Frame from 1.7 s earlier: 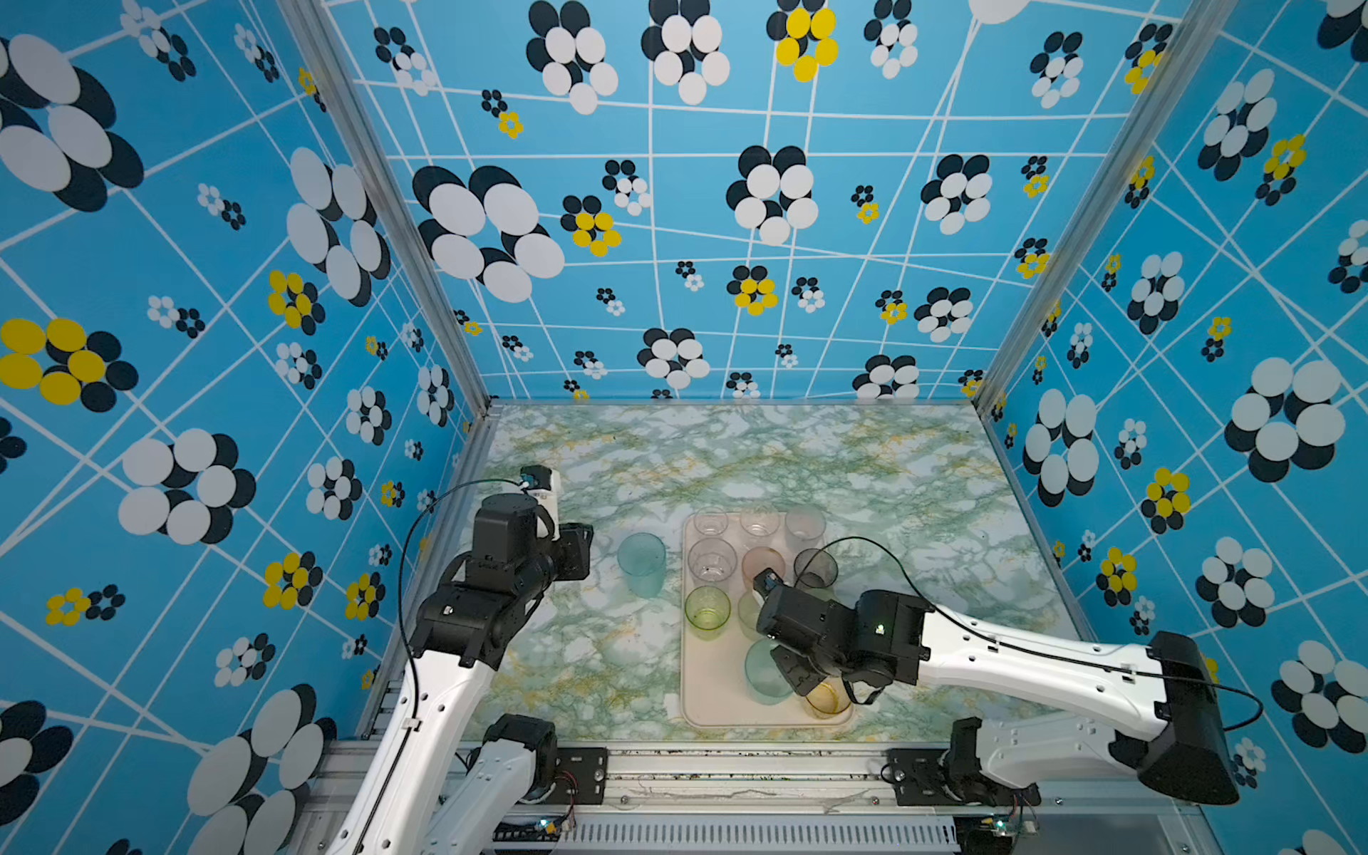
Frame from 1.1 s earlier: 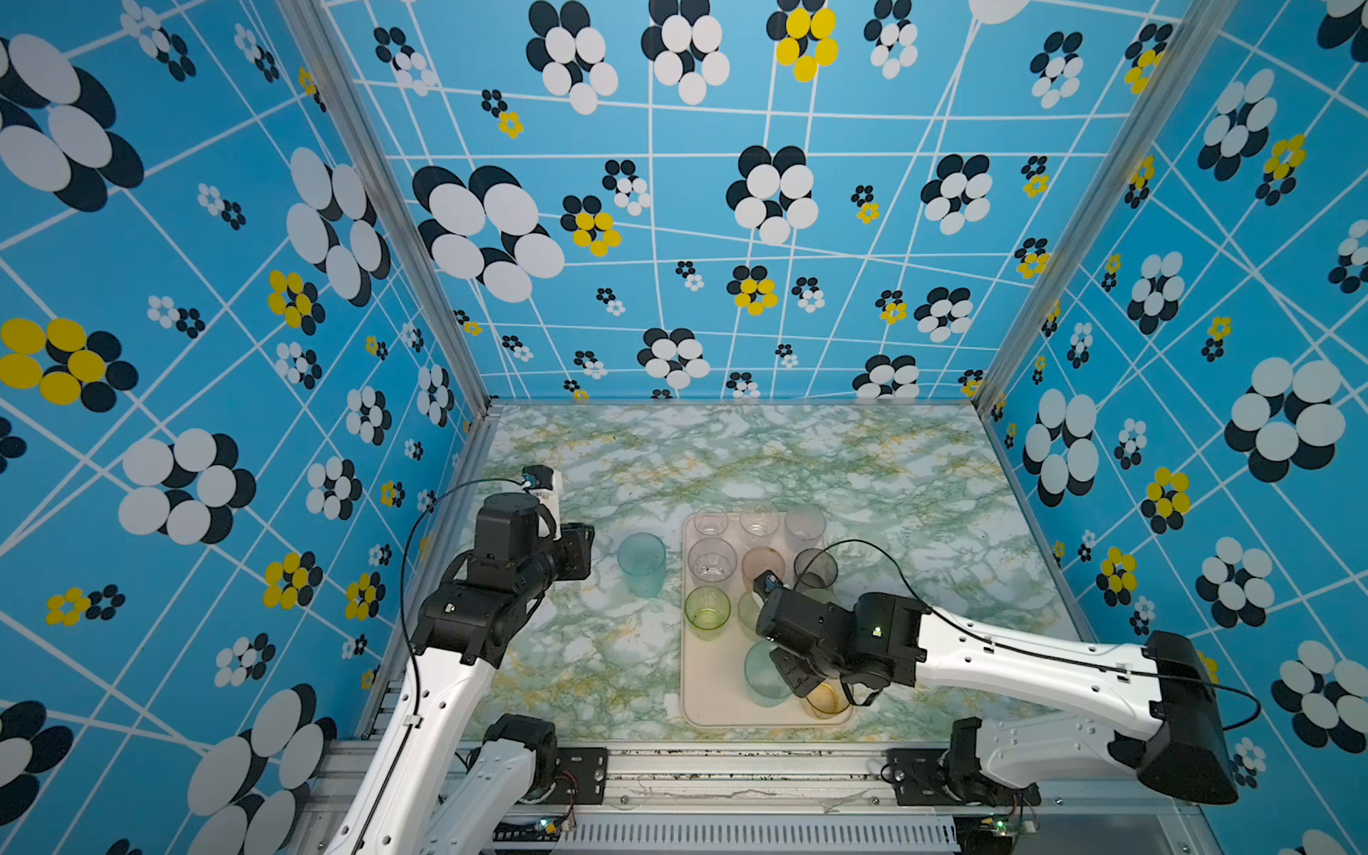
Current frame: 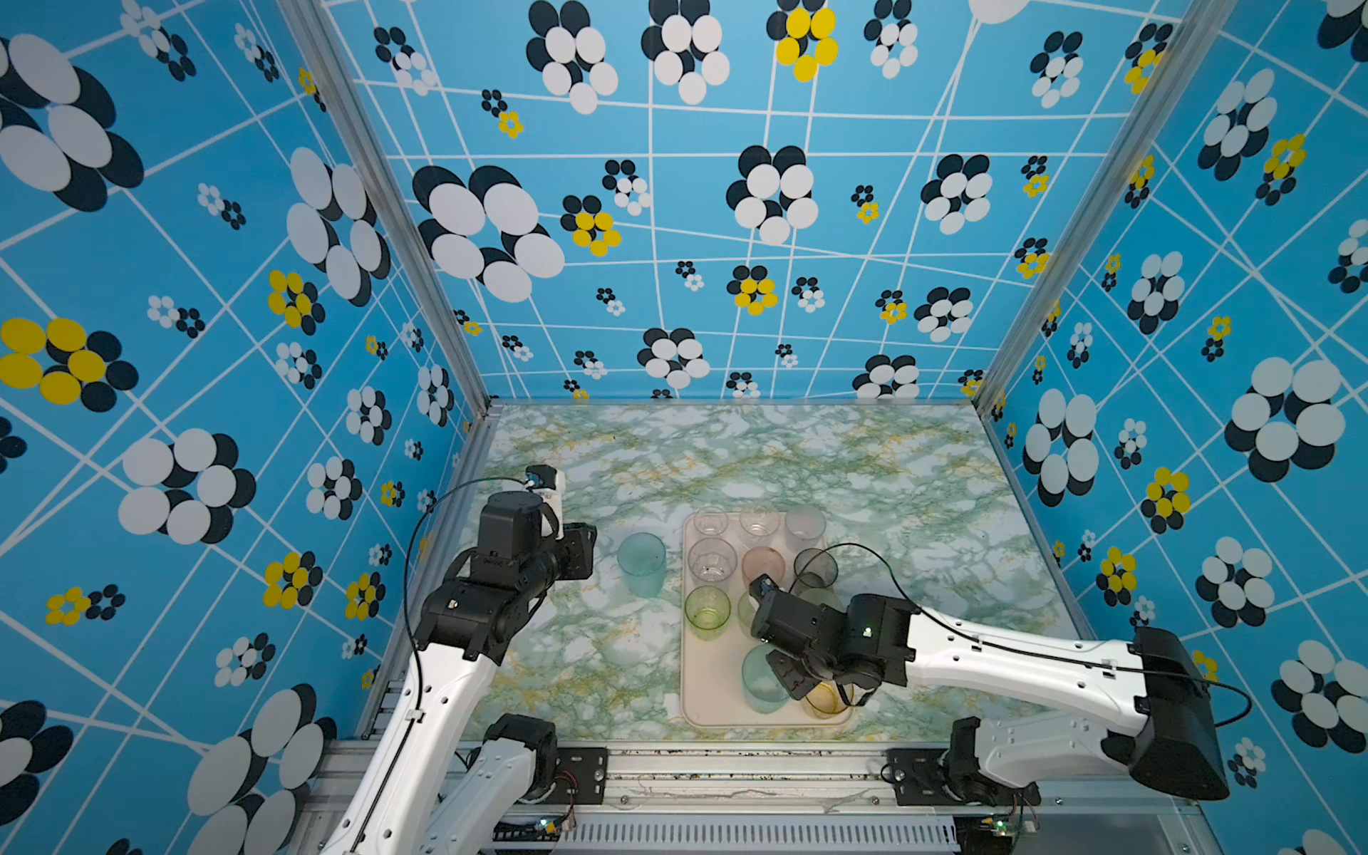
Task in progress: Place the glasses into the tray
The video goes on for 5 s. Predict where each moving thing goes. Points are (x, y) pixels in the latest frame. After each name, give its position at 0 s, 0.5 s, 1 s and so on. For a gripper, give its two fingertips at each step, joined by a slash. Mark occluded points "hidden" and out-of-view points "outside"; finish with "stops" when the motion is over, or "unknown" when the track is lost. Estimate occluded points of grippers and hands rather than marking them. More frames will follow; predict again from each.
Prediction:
robot's left gripper: (573, 532)/(595, 531) (575, 533)/(598, 532) (578, 534)/(600, 533) (581, 537)/(603, 536) (590, 549)/(608, 550) (596, 545)/(616, 547) (595, 548)/(615, 549) (604, 551)/(621, 552) (611, 547)/(623, 549) stops
robot's right gripper: (784, 658)/(788, 655) (783, 660)/(790, 655) (782, 661)/(792, 653) (784, 653)/(798, 642) (858, 564)/(880, 560) (926, 540)/(951, 545) (895, 528)/(918, 532) (887, 528)/(909, 531) (885, 528)/(907, 532) stops

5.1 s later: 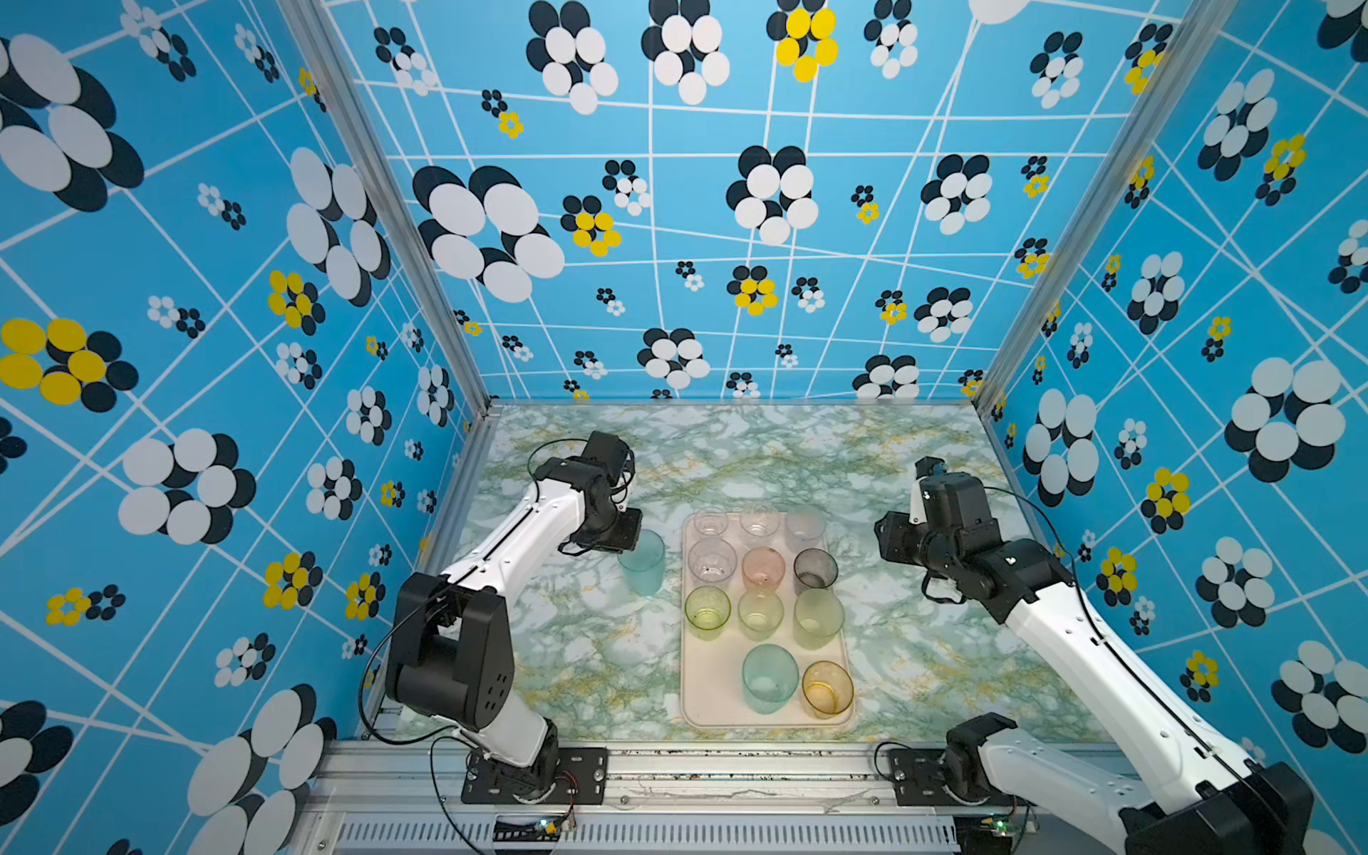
teal textured glass: (643, 564) (643, 560) (640, 554) (647, 589) (673, 643) (687, 655) (700, 667) stops
robot's left gripper: (622, 545)/(626, 546) (622, 546)/(623, 547) (616, 537)/(617, 538) (624, 575)/(625, 575) (651, 624)/(652, 625) (680, 640)/(681, 641) (684, 649)/(685, 650) (687, 652)/(689, 653) (682, 648)/(694, 657) (679, 645)/(696, 657) (670, 626)/(690, 638)

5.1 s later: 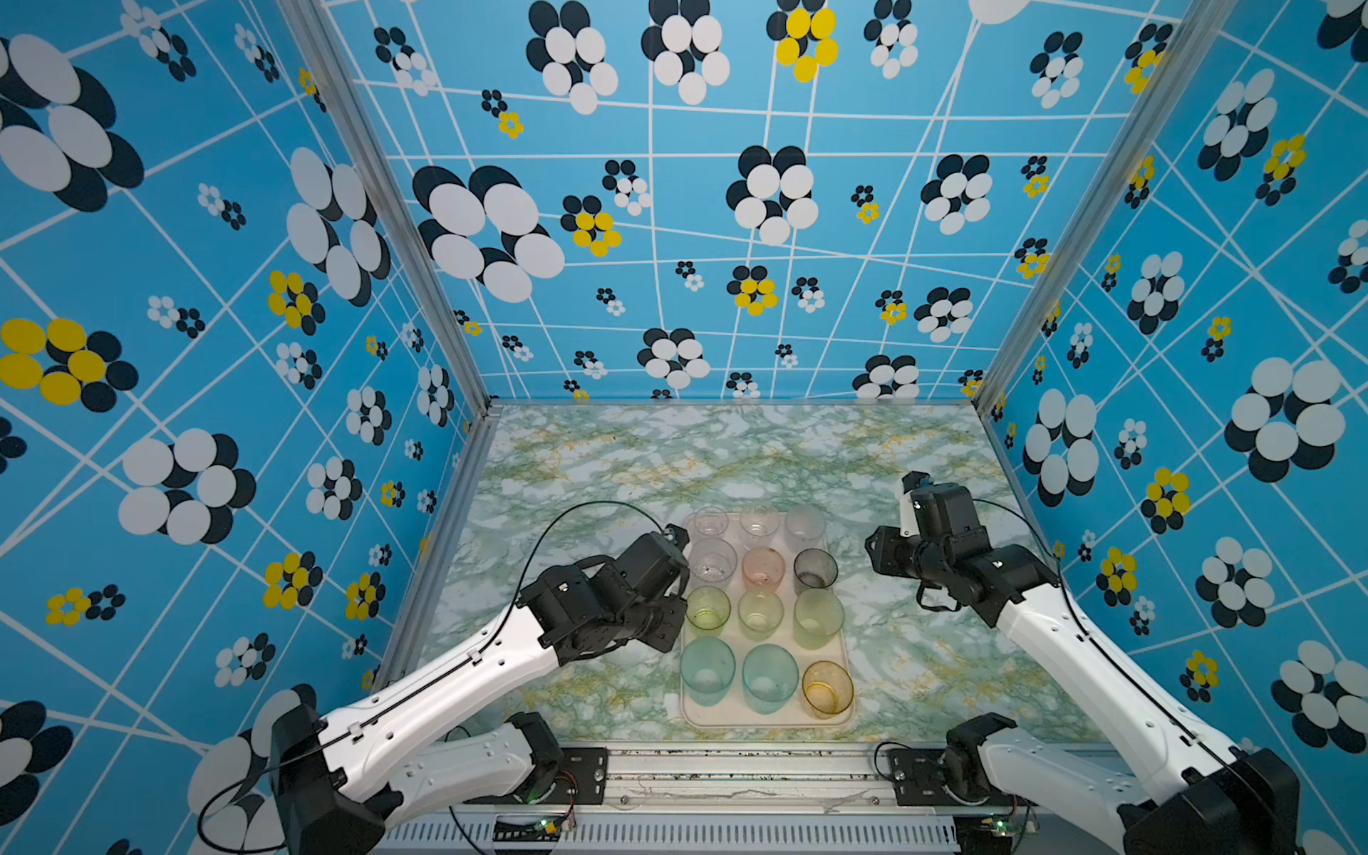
robot's left gripper: (661, 607)/(682, 617) (616, 520)/(667, 531) (553, 478)/(611, 477) (538, 513)/(590, 510) stops
robot's right gripper: (867, 543)/(887, 546) (865, 545)/(890, 548) (872, 543)/(909, 548) (876, 539)/(915, 544) (899, 526)/(946, 534) (905, 520)/(949, 528) (903, 508)/(956, 518) stops

